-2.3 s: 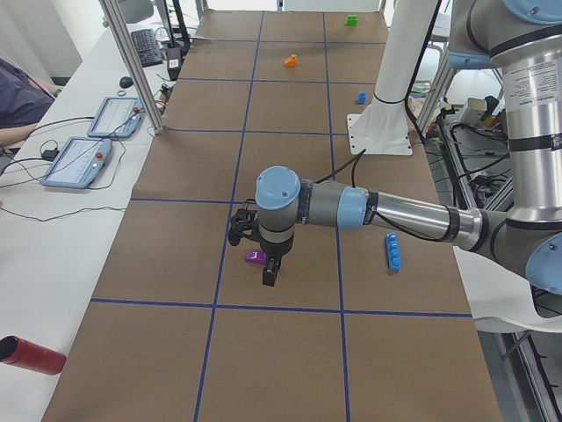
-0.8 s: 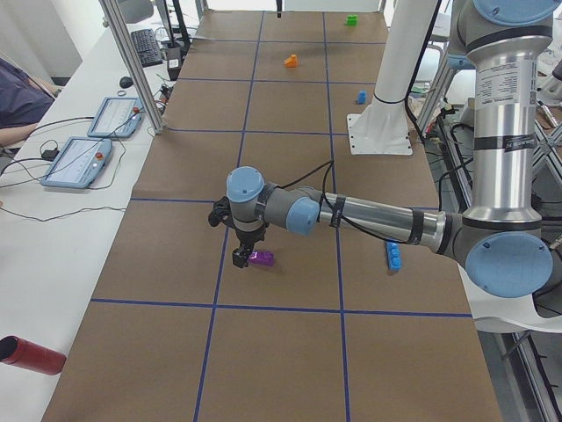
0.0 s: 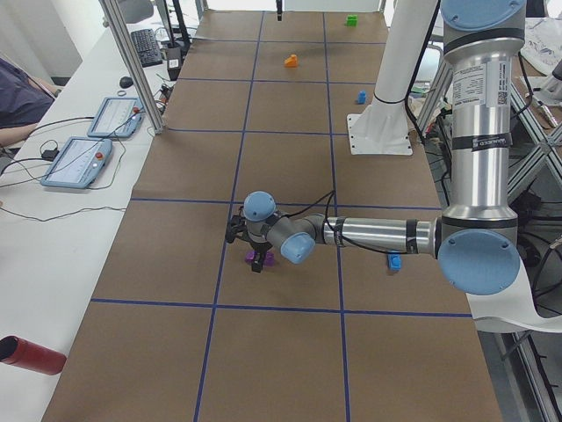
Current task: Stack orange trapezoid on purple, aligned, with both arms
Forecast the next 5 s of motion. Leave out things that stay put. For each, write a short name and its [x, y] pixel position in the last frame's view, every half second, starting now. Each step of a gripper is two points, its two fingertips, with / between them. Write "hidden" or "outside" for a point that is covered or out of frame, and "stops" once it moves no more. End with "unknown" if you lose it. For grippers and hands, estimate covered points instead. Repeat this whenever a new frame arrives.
purple trapezoid block: [260, 258] [259, 254] [258, 249] [262, 219] [267, 183] [272, 163] [278, 145] [283, 127] [285, 128] stops
robot's left gripper: [259, 268]/[267, 245] [263, 268]/[269, 248] [263, 256]/[266, 248] [260, 231]/[263, 223] [271, 186]/[273, 180] [285, 144]/[286, 139] [286, 127]/[286, 122] [288, 128]/[289, 123] [290, 130]/[291, 125] [291, 132]/[291, 127] [290, 131]/[291, 120]

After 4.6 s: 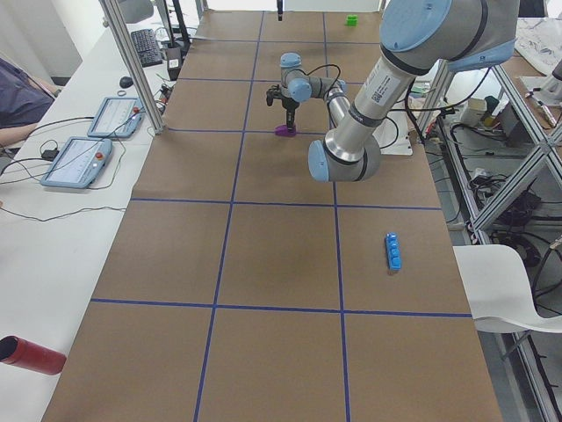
robot's left gripper: [291, 132]/[291, 126] [289, 129]/[291, 117] [284, 124]/[288, 110] [276, 143]/[285, 128] [272, 160]/[283, 144] [272, 161]/[283, 145] [272, 161]/[283, 145] [272, 161]/[283, 145] [272, 161]/[283, 145] [274, 162]/[282, 144] [275, 160]/[279, 143]
robot's right gripper: [280, 21]/[279, 14] [279, 20]/[278, 13] [277, 19]/[275, 13] [276, 27]/[274, 20] [280, 49]/[280, 42] [286, 59]/[286, 51] [291, 63]/[290, 56] [292, 64]/[291, 60] [286, 63]/[285, 60] [280, 72]/[281, 69] [286, 96]/[287, 92]

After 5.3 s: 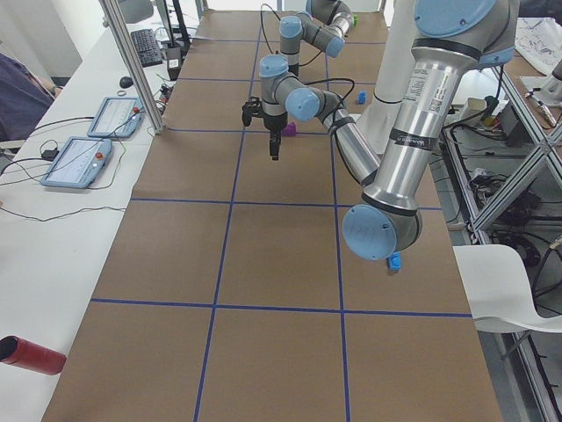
robot's right gripper: [289, 106]/[291, 102] [291, 117]/[293, 113] [291, 120]/[293, 115] [291, 120]/[293, 116] [291, 121]/[293, 116] [291, 121]/[293, 117] [291, 122]/[293, 117] [292, 124]/[294, 119] [292, 126]/[293, 121] [288, 126]/[292, 114] [276, 113]/[281, 102]

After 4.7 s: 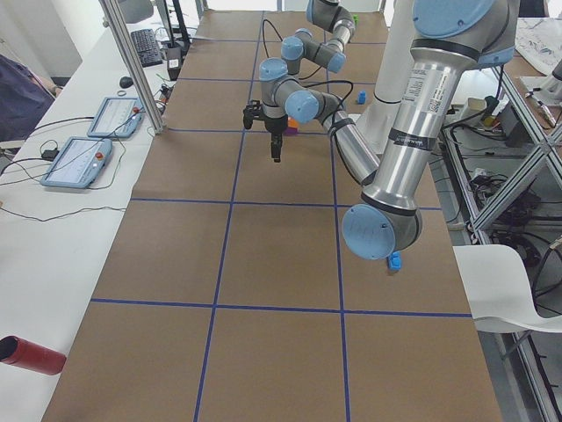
robot's left gripper: [277, 162]/[280, 144] [277, 175]/[282, 157] [257, 212]/[268, 193] [246, 265]/[259, 240] [254, 294]/[265, 265] [254, 301]/[264, 270] stops
robot's right gripper: [283, 121]/[288, 109] [272, 100]/[276, 89] [267, 65]/[269, 54] [265, 31]/[263, 21] [274, 6]/outside [287, 1]/outside [290, 3]/outside [285, 2]/outside stops

